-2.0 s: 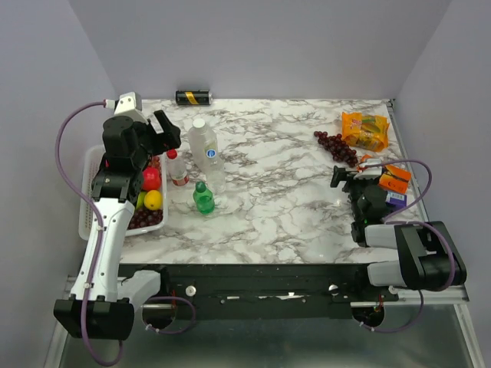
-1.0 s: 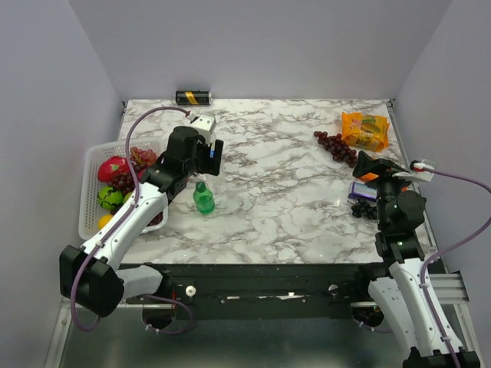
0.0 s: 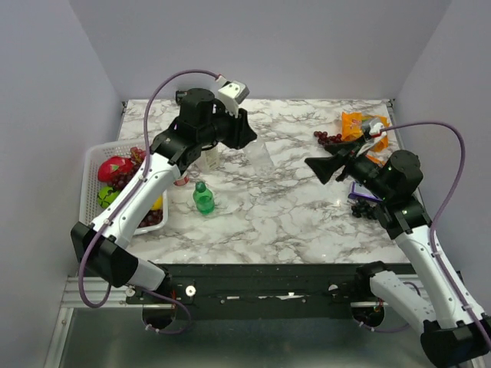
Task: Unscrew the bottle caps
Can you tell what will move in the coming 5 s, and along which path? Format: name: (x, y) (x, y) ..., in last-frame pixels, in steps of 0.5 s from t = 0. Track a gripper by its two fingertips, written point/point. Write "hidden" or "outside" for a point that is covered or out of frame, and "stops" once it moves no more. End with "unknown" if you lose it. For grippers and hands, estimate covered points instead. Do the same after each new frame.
clear plastic bottle: (257, 155) (262, 193) (273, 199) (276, 201) (276, 201) (284, 187) (286, 176) (282, 177) (284, 181) (288, 190) (289, 193)
blue and white bottle cap: hidden hidden hidden hidden (270, 172) (287, 154) (297, 141) (296, 142) (299, 146) (306, 156) hidden
robot's left gripper: (248, 131)/(255, 135) (259, 167)/(264, 171) (269, 172)/(273, 176) (270, 174)/(276, 179) (248, 154)/(266, 168) (257, 154)/(269, 172) (271, 168)/(282, 189) (283, 183)/(288, 193) (286, 189)/(291, 198) (287, 195)/(293, 205) (286, 196)/(292, 207)
robot's right gripper: (308, 158)/(326, 146) (274, 191)/(288, 171) (264, 193)/(280, 175) (262, 194)/(271, 183) (263, 194)/(272, 183) (280, 169)/(291, 162) (284, 161)/(292, 153) (281, 163)/(287, 156) (283, 162)/(298, 153) (296, 155)/(310, 150) (298, 154)/(304, 152)

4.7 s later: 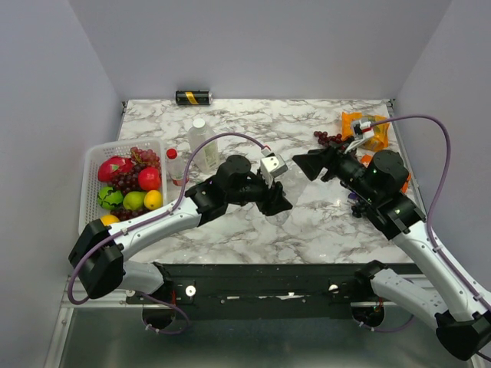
clear plastic bottle: (288, 191) (289, 196) (289, 201) (288, 211) (290, 206) (288, 196) (284, 189) (282, 190) (280, 196) (281, 212) (283, 199)
blue and white bottle cap: hidden hidden hidden (298, 175) (302, 170) (302, 163) (297, 159) (294, 161) (291, 165) (294, 178) (295, 167)
robot's left gripper: (287, 195)/(293, 206) (285, 197)/(291, 207) (289, 206)/(292, 217) (293, 218)/(290, 229) (290, 224)/(287, 235) (285, 195)/(290, 206) (279, 195)/(286, 205) (278, 196)/(286, 206) (278, 201)/(283, 212) (282, 223)/(279, 234) (285, 207)/(284, 220)
robot's right gripper: (295, 155)/(308, 151) (298, 155)/(302, 153) (293, 162)/(297, 158) (290, 173)/(291, 167) (291, 182)/(291, 175) (295, 167)/(308, 155) (296, 159)/(308, 153) (291, 160)/(297, 156) (286, 164)/(289, 160) (289, 187)/(287, 178) (291, 199)/(289, 174)

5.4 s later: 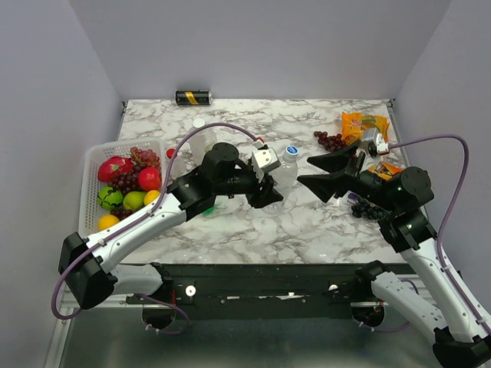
clear plastic bottle: (282, 179) (281, 180) (281, 184) (281, 186) (282, 189) (286, 197) (291, 205) (287, 194) (281, 186) stops
blue and white bottle cap: (292, 151) (293, 151) (295, 155) (296, 155) (295, 157) (297, 164) (303, 174) (299, 163) (293, 156) stops
robot's left gripper: (278, 185)/(284, 197) (277, 185)/(283, 196) (277, 189)/(284, 200) (278, 191)/(284, 202) (277, 191)/(284, 202) (286, 201)/(289, 213) (291, 214)/(291, 227) (285, 198)/(289, 210) (272, 187)/(280, 197) stops
robot's right gripper: (299, 174)/(307, 158) (294, 163)/(301, 155) (292, 159)/(299, 152) (287, 157)/(294, 151) (283, 155)/(288, 151) (288, 167)/(289, 160) (292, 185)/(290, 165) (303, 166)/(311, 148) (303, 157)/(312, 150) (289, 161)/(297, 155) (284, 159)/(293, 153)

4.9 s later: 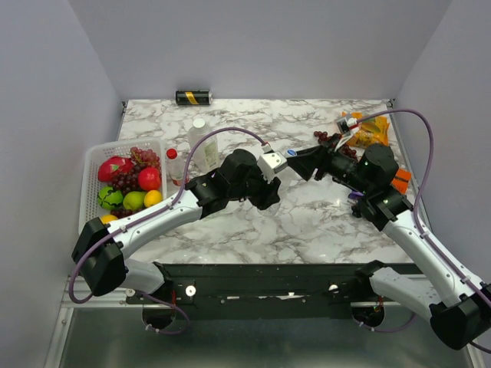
clear plastic bottle: (278, 183) (279, 184) (282, 186) (285, 189) (291, 197) (296, 202) (292, 197) (286, 192) stops
blue and white bottle cap: (291, 154) (292, 154) hidden hidden (304, 163) (308, 165) (305, 163) (301, 161) stops
robot's left gripper: (272, 190)/(280, 199) (273, 190)/(281, 200) (276, 192)/(283, 202) (280, 190)/(287, 201) (290, 203)/(293, 214) (296, 211)/(296, 222) (290, 210)/(293, 220) (282, 197)/(288, 207) stops
robot's right gripper: (285, 159)/(294, 153) (281, 158)/(289, 153) (283, 155)/(288, 152) (288, 151)/(294, 148) (292, 162)/(295, 157) (299, 168)/(300, 162) (303, 158)/(311, 145) (310, 161)/(319, 155) (299, 166)/(307, 162) (292, 167)/(300, 162) (290, 164)/(296, 160)

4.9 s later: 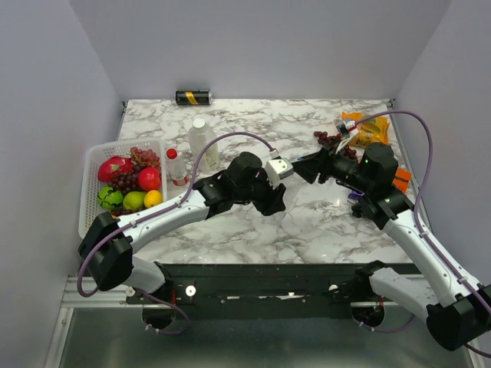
clear plastic bottle: (284, 190) (286, 192) (285, 195) (271, 175) (265, 166) (262, 163) stops
blue and white bottle cap: (299, 160) hidden hidden hidden hidden hidden hidden (281, 156) (281, 156) hidden hidden
robot's left gripper: (279, 198)/(285, 207) (281, 199)/(287, 208) (278, 200)/(284, 210) (266, 180)/(274, 190) (257, 171)/(266, 179) stops
robot's right gripper: (289, 165)/(296, 160) (292, 156)/(297, 152) (302, 146)/(307, 143) (296, 149)/(303, 148) (275, 178)/(282, 178) (275, 158)/(283, 158) (279, 154)/(287, 154) (275, 155)/(292, 155) (277, 152)/(291, 151) (278, 156)/(285, 155) (277, 156)/(283, 155)

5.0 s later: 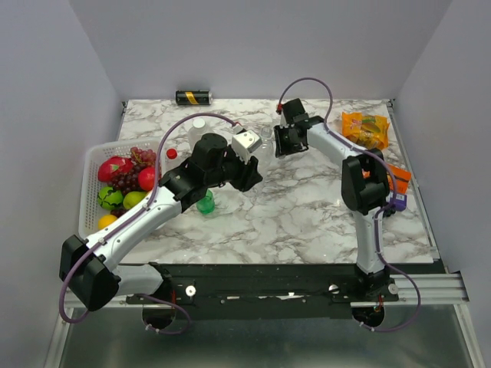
clear plastic bottle: (260, 161) (260, 161) (262, 163) (268, 172) (274, 181) (278, 183) (288, 166) (297, 147) (297, 138) stops
robot's left gripper: (254, 169)/(263, 178) (255, 169)/(263, 177) (256, 169)/(264, 178) (263, 176)/(270, 186) (271, 187)/(277, 197) (272, 189)/(278, 199) (268, 182)/(281, 204) (236, 153)/(258, 168) (225, 146)/(250, 160) stops
robot's right gripper: (277, 156)/(283, 155) (271, 161)/(285, 159) (277, 161)/(294, 159) (296, 144)/(310, 139) (286, 156)/(296, 150) (283, 157)/(285, 156) (295, 144)/(301, 142) (302, 122)/(308, 121) (299, 116)/(305, 115) (299, 118)/(305, 118) (292, 119)/(314, 118)

